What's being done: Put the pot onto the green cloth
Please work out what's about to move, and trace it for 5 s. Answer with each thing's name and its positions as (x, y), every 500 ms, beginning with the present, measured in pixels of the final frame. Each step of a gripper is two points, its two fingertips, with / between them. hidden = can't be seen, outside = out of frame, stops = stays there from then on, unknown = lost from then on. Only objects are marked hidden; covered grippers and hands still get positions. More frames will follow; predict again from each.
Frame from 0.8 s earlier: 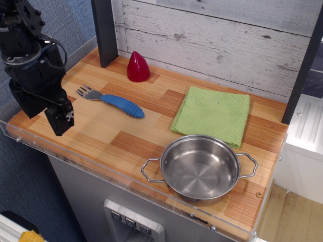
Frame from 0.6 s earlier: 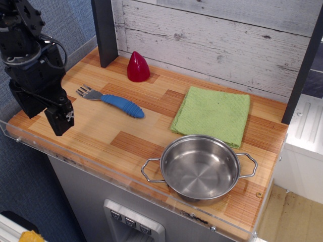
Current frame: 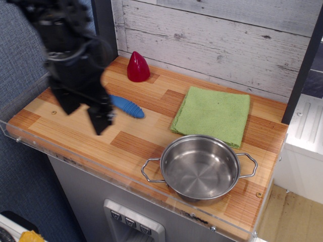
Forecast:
steel pot with two handles: (200, 170) (200, 170) (200, 170) (200, 170) (198, 172) (201, 158) (208, 134) (215, 114) (216, 108) stops
black robot gripper: (69, 113)/(99, 134) (125, 126)/(155, 147) (146, 135)/(174, 158) (154, 144)/(177, 163) (162, 151)/(171, 159) (169, 140)/(173, 143) (176, 117)/(181, 120) (182, 98)/(187, 100) (184, 95)/(189, 97) (185, 94)/(189, 96) (175, 87)/(190, 93)

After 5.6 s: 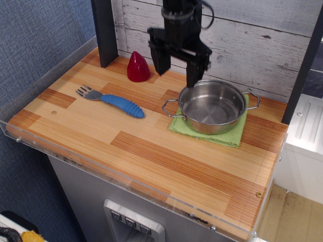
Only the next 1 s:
black robot gripper: (161, 75)/(190, 87) (156, 62)/(197, 76) (157, 62)/(208, 79)

